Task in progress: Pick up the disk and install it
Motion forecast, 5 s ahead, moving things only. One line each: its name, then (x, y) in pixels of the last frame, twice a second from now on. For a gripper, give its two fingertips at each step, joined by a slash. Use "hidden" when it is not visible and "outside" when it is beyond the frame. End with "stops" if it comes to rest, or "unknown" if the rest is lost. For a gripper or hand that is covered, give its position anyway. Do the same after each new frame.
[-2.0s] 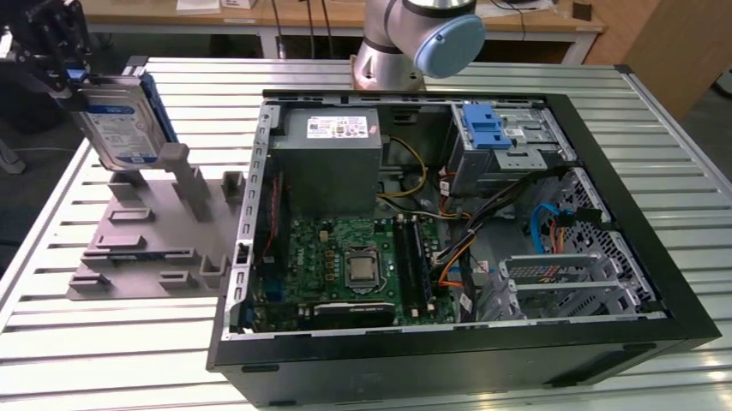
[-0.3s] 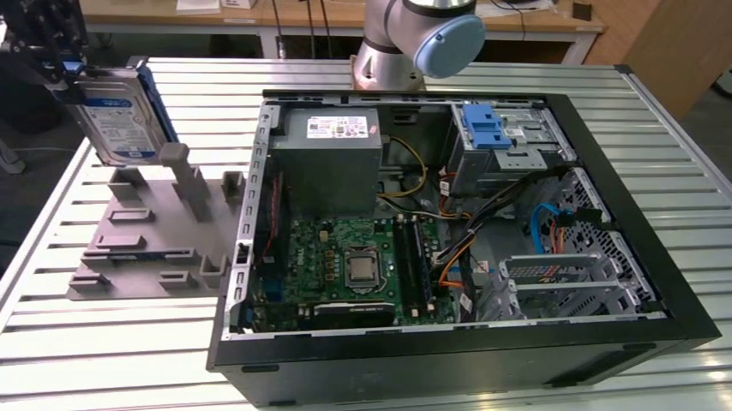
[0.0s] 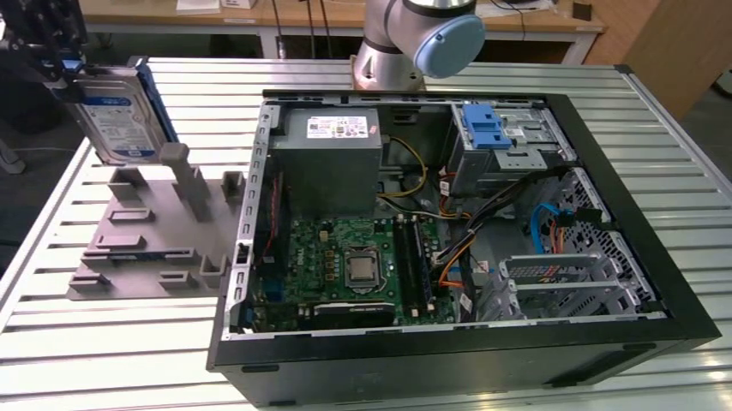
hard drive in blue caddy: (120, 118) (118, 114) (116, 110) (114, 106) (112, 100) (110, 95) (108, 89) (106, 85) (104, 81) (101, 77) (99, 73)
gripper: (89, 93)/(80, 106) (87, 89)/(77, 103) (85, 85)/(75, 98) (82, 81)/(72, 94) (79, 76)/(69, 89) (75, 68)/(64, 81) (71, 61)/(60, 74) (68, 56)/(57, 69) (65, 52)/(54, 64) (63, 48)/(52, 60) (61, 43)/(49, 56)

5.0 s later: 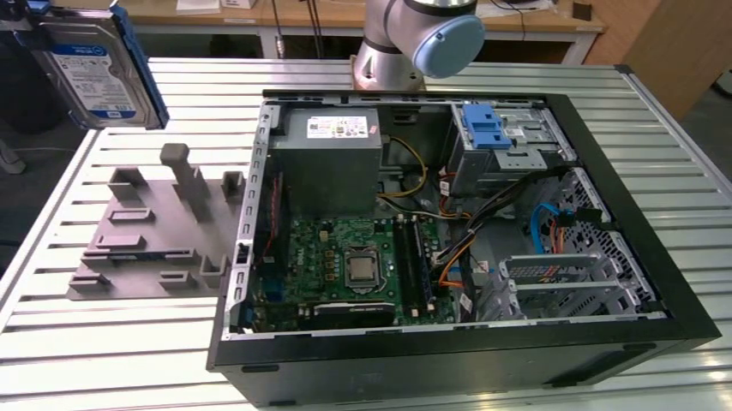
hard drive in blue caddy: (99, 73) (98, 71) (96, 67) (94, 64) (92, 60) (90, 56) (88, 52) (86, 47) (83, 43) stops
gripper: (61, 43)/(49, 56) (59, 40)/(47, 52) (57, 36)/(45, 48) (55, 32)/(43, 44) (53, 28)/(40, 40) (50, 23)/(38, 35) (48, 19)/(35, 31) (45, 13)/(32, 25) (42, 8)/(29, 20) stops

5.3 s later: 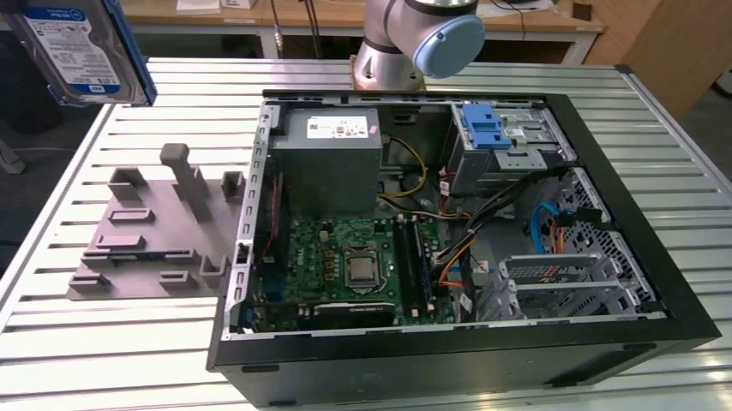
hard drive in blue caddy: (80, 43) (76, 36) (72, 30) (69, 34) (66, 37) (67, 39) (70, 39) (78, 39) (87, 39) (97, 39) (107, 40)
gripper: (36, 7)/(22, 19) outside/(16, 10) outside/(11, 5) outside/(7, 7) outside/(2, 11) (19, 2)/(3, 15) (22, 0)/(6, 13) outside/(15, 12) outside/(27, 12) outside/(36, 12) outside/(47, 12)

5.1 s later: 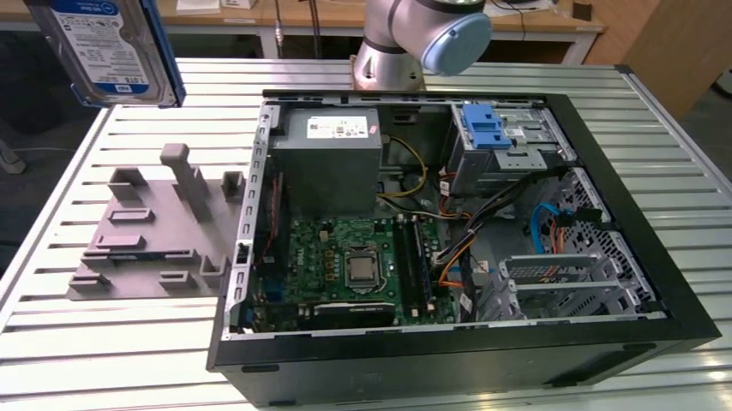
hard drive in blue caddy: (109, 40) (117, 40) (126, 40) (134, 41) (141, 41) (147, 42) (147, 47) (148, 53) (161, 55) (175, 57) (183, 59)
gripper: outside/(49, 12) outside/(59, 12) (81, 0)/(68, 12) (90, 1)/(77, 13) (99, 1)/(87, 13) (106, 1)/(95, 14) (106, 4)/(94, 16) (102, 13)/(90, 26) (117, 16)/(105, 29) (133, 16)/(123, 29) (142, 16)/(132, 30)

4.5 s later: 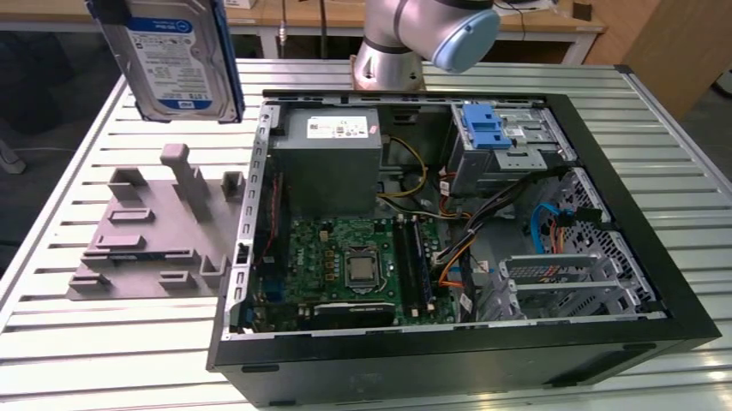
hard drive in blue caddy: (175, 57) (183, 59) (194, 61) (206, 63) (219, 64) (230, 65) (240, 66) (251, 68) (260, 70) (269, 73) (277, 76)
gripper: (133, 16)/(123, 29) (142, 16)/(132, 30) (150, 19)/(141, 33) (166, 22)/(157, 36) (180, 23)/(172, 38) (193, 24)/(185, 39) (204, 26)/(198, 40) (215, 27)/(209, 42) (225, 30)/(219, 44) (235, 33)/(229, 48) (243, 36)/(238, 51)

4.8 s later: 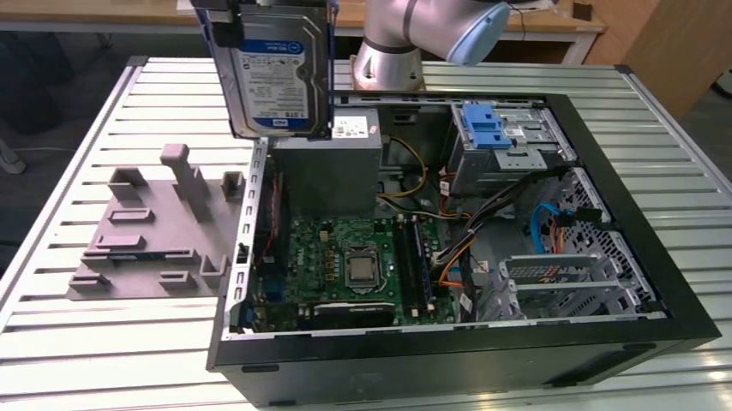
hard drive in blue caddy: (274, 75) (280, 78) (287, 80) (295, 83) (309, 86) (321, 88) (332, 91) (342, 95) (351, 100) (360, 105) (375, 109)
gripper: (240, 35)/(235, 50) (246, 37)/(242, 53) (252, 40)/(248, 56) (262, 44)/(258, 60) (275, 47)/(272, 63) (288, 49)/(285, 65) (299, 52)/(297, 68) (309, 56)/(307, 73) (317, 62)/(315, 79) (326, 66)/(325, 84) (339, 71)/(338, 89)

